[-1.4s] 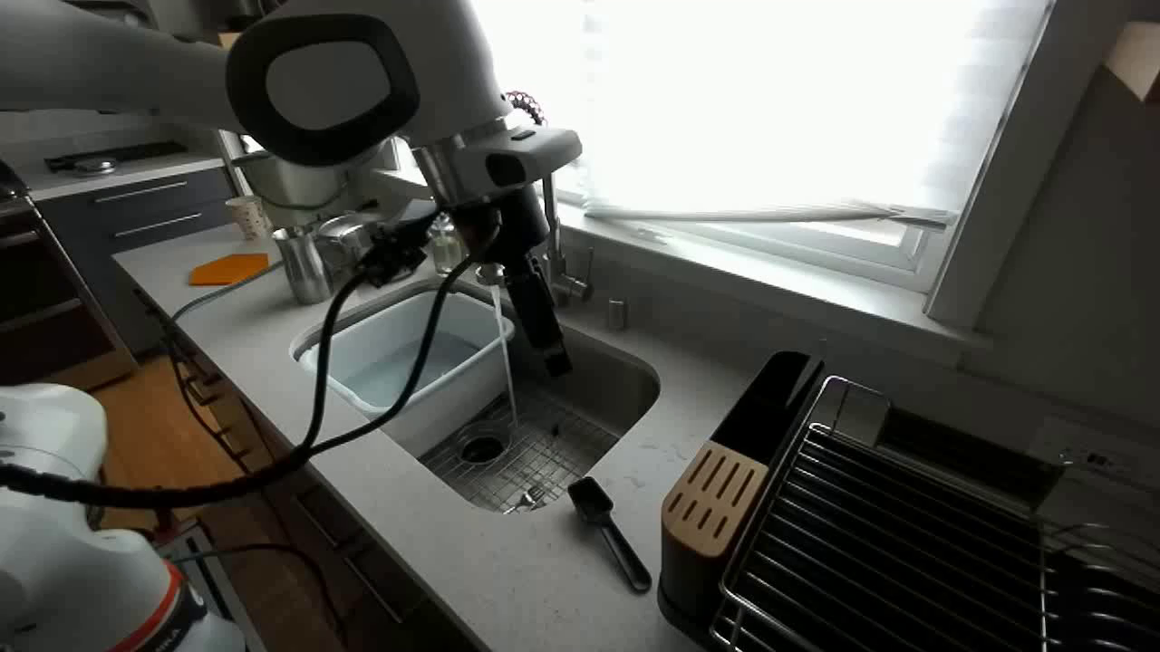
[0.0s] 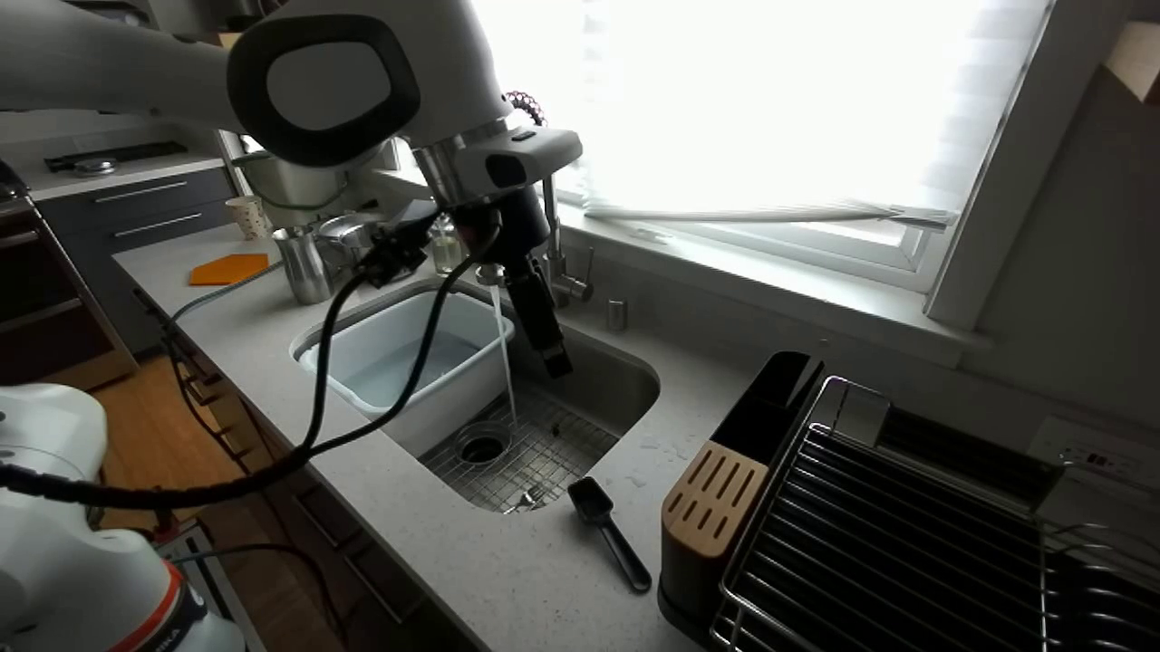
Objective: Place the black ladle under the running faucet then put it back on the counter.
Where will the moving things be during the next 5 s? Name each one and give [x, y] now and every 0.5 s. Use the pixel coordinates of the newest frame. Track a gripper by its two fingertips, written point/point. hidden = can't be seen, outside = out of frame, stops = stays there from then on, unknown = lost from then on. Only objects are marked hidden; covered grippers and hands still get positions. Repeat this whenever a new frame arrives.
black ladle: [607, 531] [607, 531] [607, 531] [607, 531] [607, 531] [607, 531] [607, 531] [606, 522] [605, 513] [597, 488] [569, 411]
gripper: [563, 374]/[550, 337] [564, 451]/[561, 403] [585, 494]/[606, 438] [581, 525]/[617, 470] [583, 548]/[623, 493] [584, 558]/[621, 509] [586, 556]/[615, 518] [595, 548]/[607, 532] [597, 547]/[607, 533] [594, 502]/[603, 488] [565, 421]/[571, 409]

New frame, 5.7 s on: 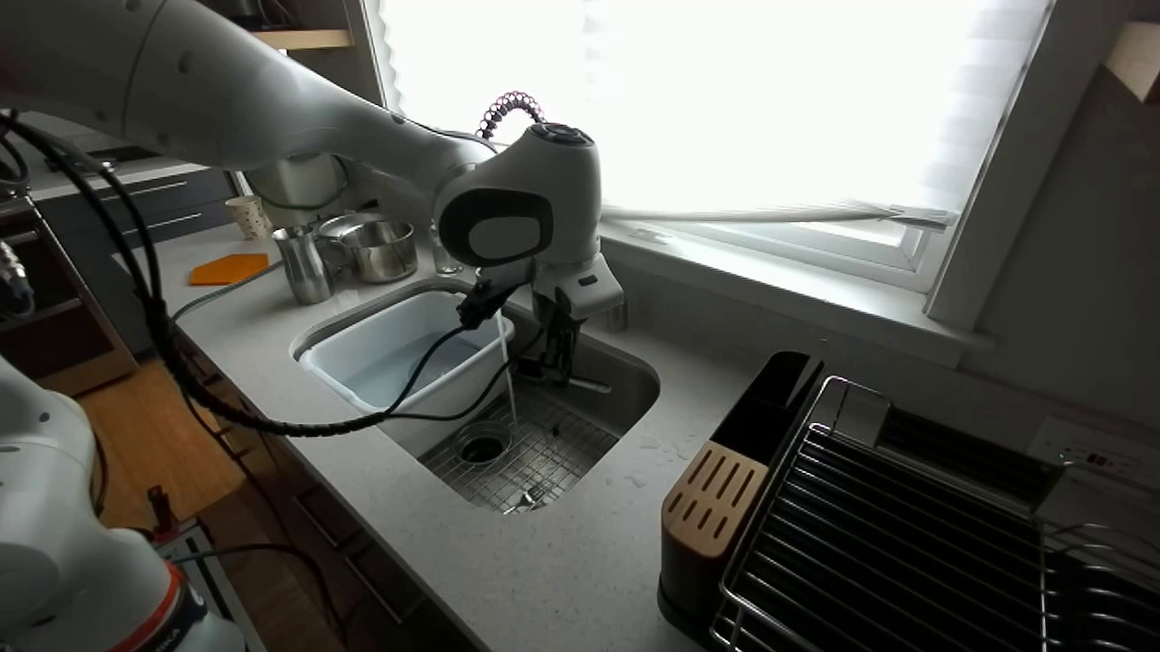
black ladle: [560, 377] [561, 357] [546, 330] [540, 324] [535, 316] [533, 315] [534, 318] [535, 320] [538, 326] [543, 333] [547, 340]
gripper: [560, 388]/[564, 377] [563, 365]/[565, 355] [548, 339]/[549, 329] [544, 332]/[544, 322] [539, 325]/[539, 314] [538, 323]/[538, 313] [538, 327]/[539, 316] [539, 330]/[539, 320] [538, 329]/[539, 319] [539, 332]/[540, 321] [551, 350]/[552, 340]

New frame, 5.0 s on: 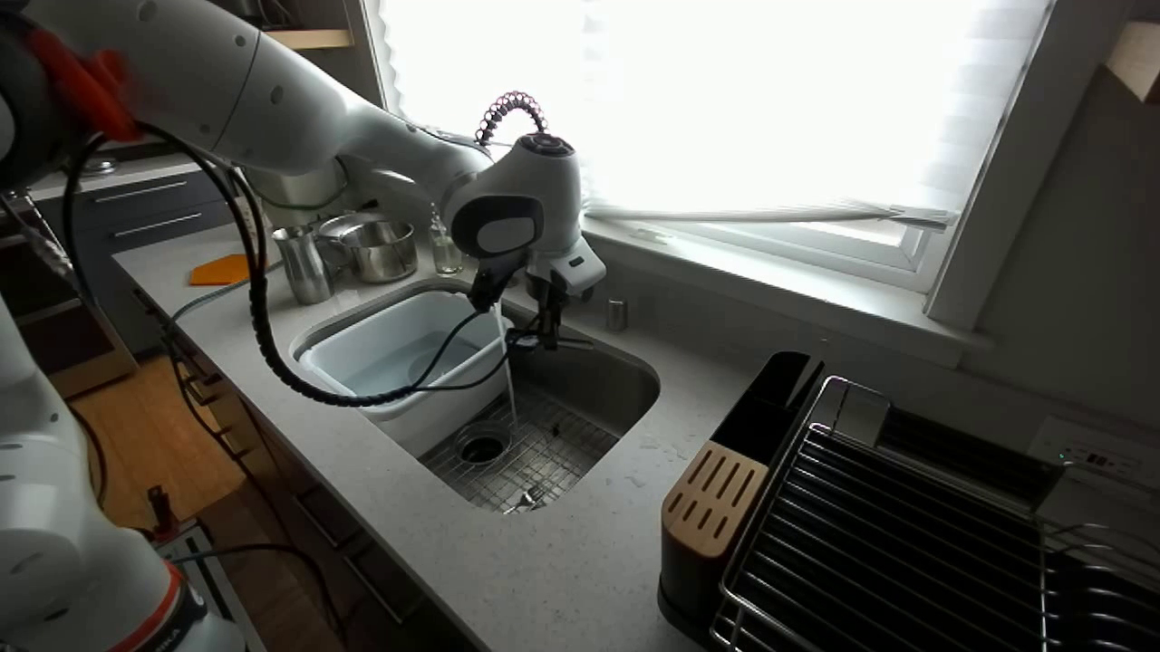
black ladle: [547, 340] [562, 345] [577, 349] [596, 368] [612, 418] [610, 467] [608, 491] [606, 504] stops
gripper: [551, 350]/[552, 340] [561, 354]/[562, 344] [574, 347]/[576, 338] [599, 377]/[605, 367] [611, 431]/[622, 422] [612, 476]/[626, 467] [603, 495]/[619, 488] [599, 511]/[615, 504] [590, 515]/[628, 500] [587, 484]/[646, 453] [549, 412]/[596, 373]

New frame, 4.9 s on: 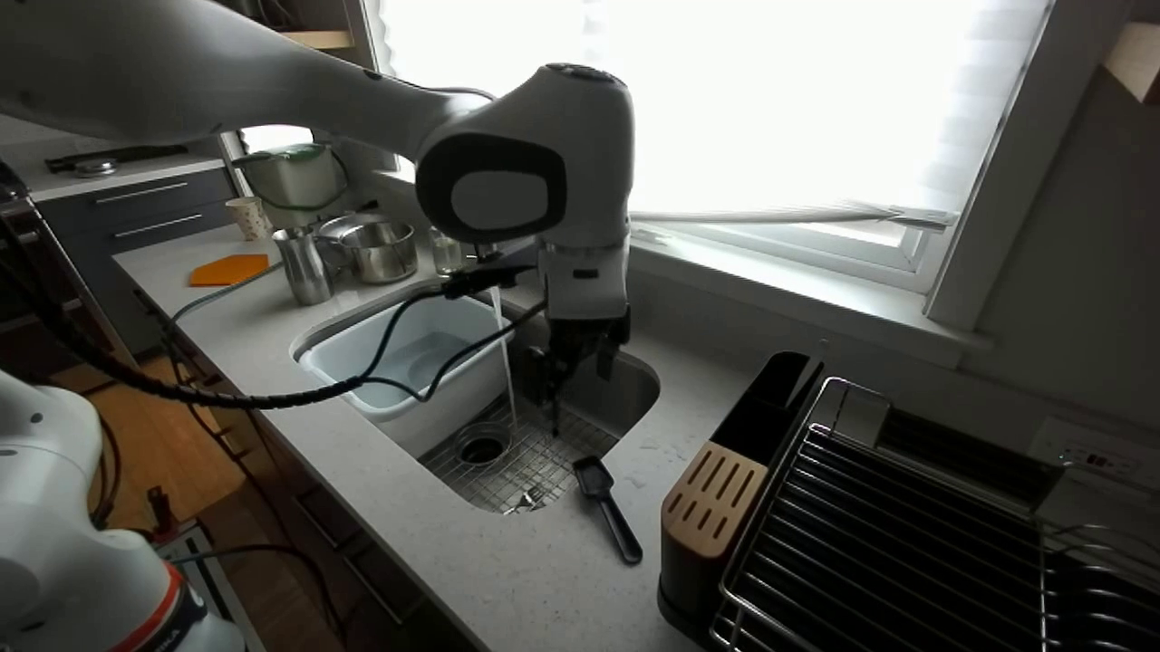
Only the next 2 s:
gripper: [554, 421]/[603, 383] [529, 370]/[558, 331] [541, 350]/[547, 319] [539, 317]/[544, 290] [537, 299]/[544, 273]

